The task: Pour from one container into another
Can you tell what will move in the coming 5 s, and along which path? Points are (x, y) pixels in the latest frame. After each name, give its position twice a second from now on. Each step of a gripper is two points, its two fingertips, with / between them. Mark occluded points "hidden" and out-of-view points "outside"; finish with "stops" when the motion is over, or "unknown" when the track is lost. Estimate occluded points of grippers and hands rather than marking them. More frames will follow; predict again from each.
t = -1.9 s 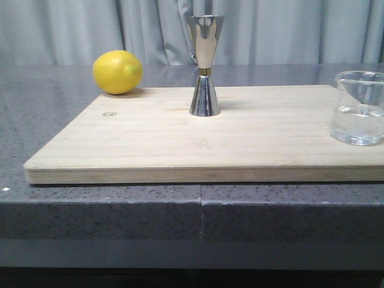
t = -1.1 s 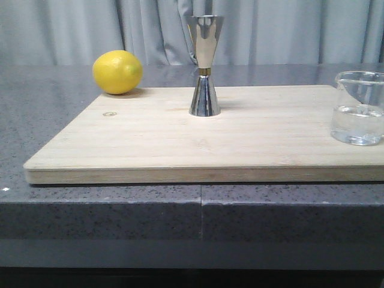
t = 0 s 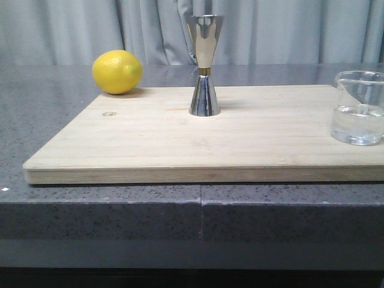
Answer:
robot's left gripper: outside outside outside outside (68, 26)/(105, 27) (165, 44)/(196, 46) (180, 51)/(208, 49) (204, 66)/(230, 66) (214, 70)/(237, 71) (216, 70)/(233, 71) (220, 70)/(229, 71)

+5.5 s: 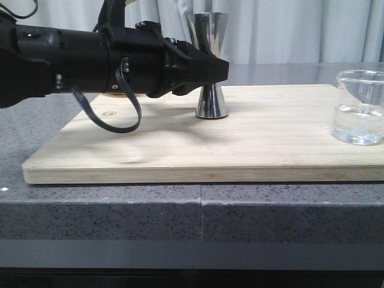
steel double-cone jigger: (210, 65) (213, 53) (216, 40) (219, 33) (219, 33) (219, 34) (221, 39) (223, 41) (224, 43) (229, 46) (235, 49)
small clear glass beaker: (360, 108) (360, 108) (360, 108) (359, 108) (358, 107) (357, 106) (347, 77) (321, 18) hidden hidden hidden
robot's left gripper: (222, 71)/(230, 71) (227, 34)/(235, 33) (230, 36)/(238, 35) (230, 36)/(238, 35) (230, 36)/(238, 35) (230, 37)/(238, 36) (234, 43)/(241, 43) (235, 46)/(243, 46) (235, 47)/(243, 47) (242, 53)/(249, 53) (248, 55)/(255, 55)
robot's right gripper: outside outside (359, 110)/outside (332, 108)/(373, 101) (325, 110)/(359, 104) (327, 108)/(357, 103) (321, 77)/(351, 74) (296, 1)/outside outside outside outside

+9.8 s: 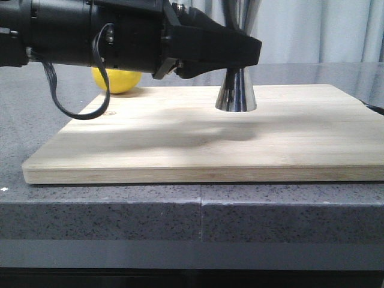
small clear glass beaker: hidden hidden hidden hidden hidden hidden hidden (320, 64) (307, 63) (294, 67) (285, 76)
robot's right gripper: outside outside outside outside outside outside outside (303, 70)/(323, 60) (296, 62)/(314, 57) (274, 80)/(289, 75) (268, 81)/(283, 76)

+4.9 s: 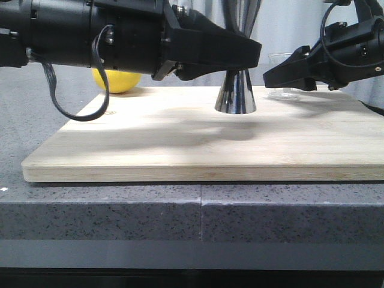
steel double-cone jigger: (238, 50) (238, 50) (238, 50) (238, 50) (226, 49) (197, 46) (184, 49) (181, 63) (181, 67) stops
robot's left gripper: (252, 54)/(259, 54) (252, 54)/(259, 54) (252, 54)/(259, 54) (252, 54)/(259, 54) (252, 54)/(259, 54) (209, 50)/(215, 50) (192, 50)/(197, 51) (192, 71)/(197, 72) (192, 71)/(197, 72) (189, 67)/(201, 70) (188, 74)/(203, 79)
robot's right gripper: (268, 81)/(283, 77) (268, 81)/(283, 76) (268, 86)/(285, 80) (266, 84)/(289, 77) (266, 38)/(291, 32) outside outside stops

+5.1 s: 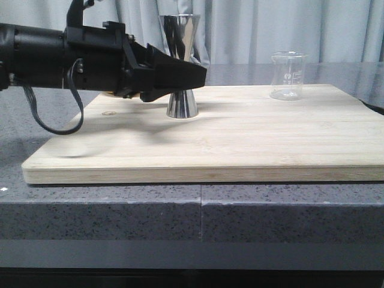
robot's left gripper: (188, 71)/(203, 76) (169, 66)/(182, 73) (138, 25)/(147, 25) outside stops

